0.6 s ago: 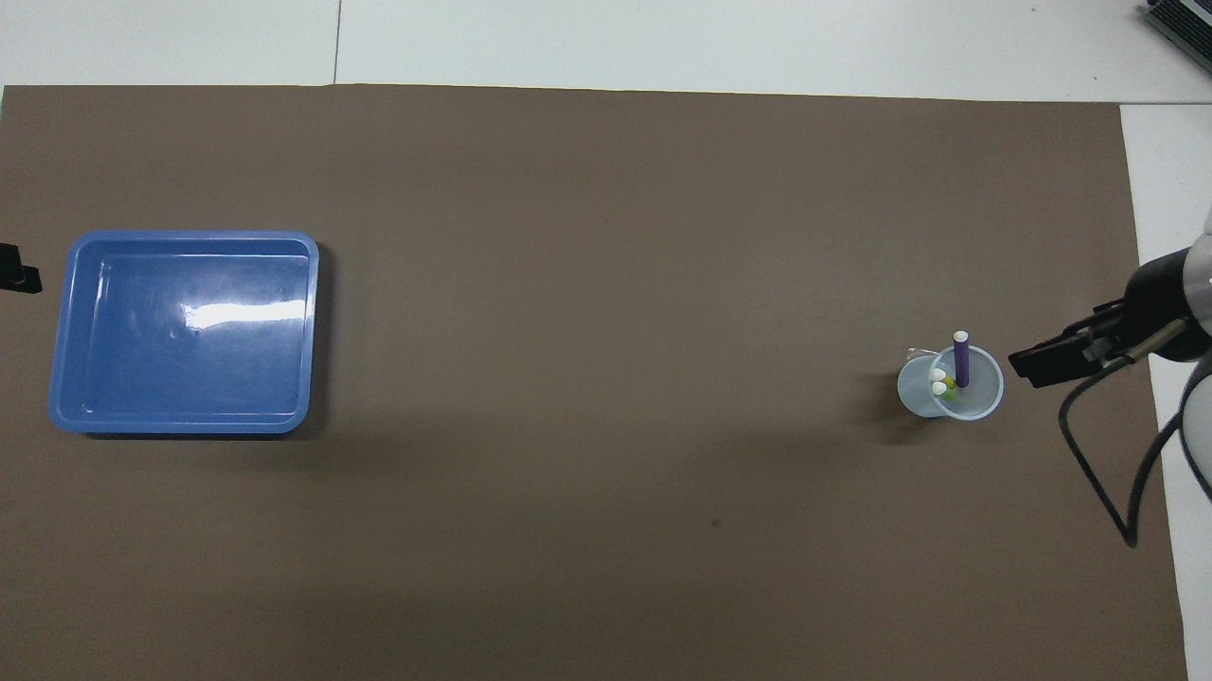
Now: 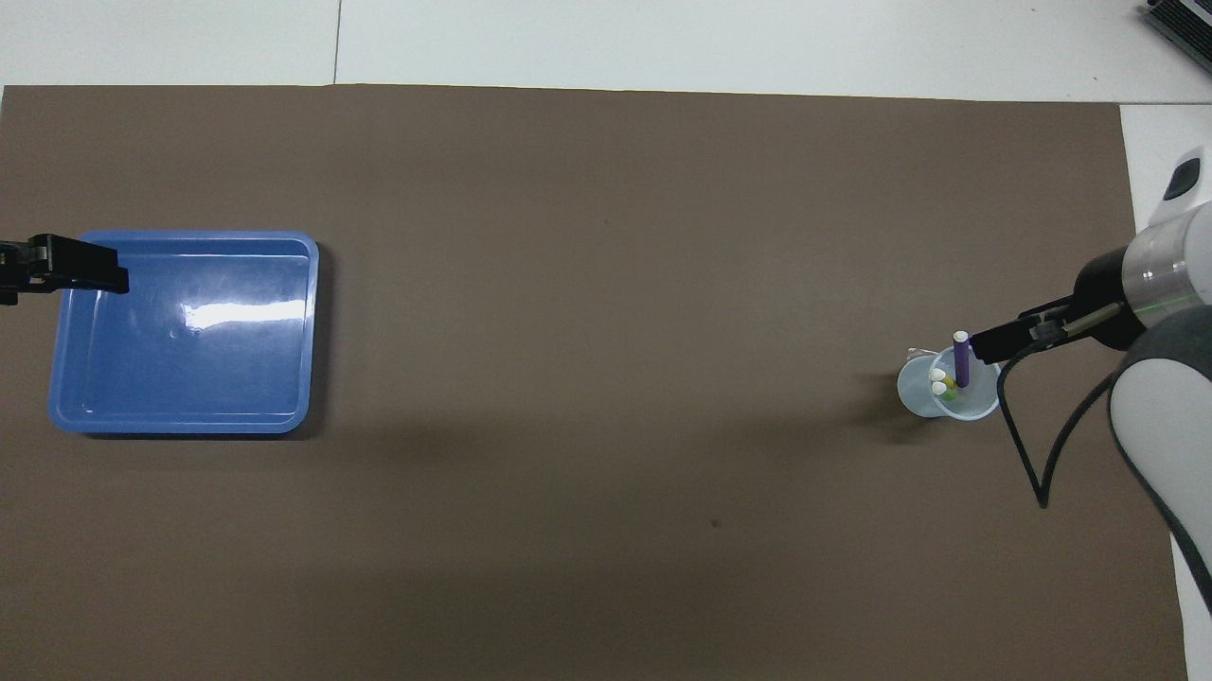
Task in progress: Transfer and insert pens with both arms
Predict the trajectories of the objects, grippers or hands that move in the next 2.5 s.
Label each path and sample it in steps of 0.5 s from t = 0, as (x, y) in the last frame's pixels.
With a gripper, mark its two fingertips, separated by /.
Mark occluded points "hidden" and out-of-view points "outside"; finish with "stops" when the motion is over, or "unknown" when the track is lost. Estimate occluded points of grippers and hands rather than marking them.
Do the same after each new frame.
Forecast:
robot's right gripper: (1069, 313)/(986, 344) (1095, 313)/(1007, 339) (1101, 314)/(1014, 337) (1127, 313)/(1037, 334) stops

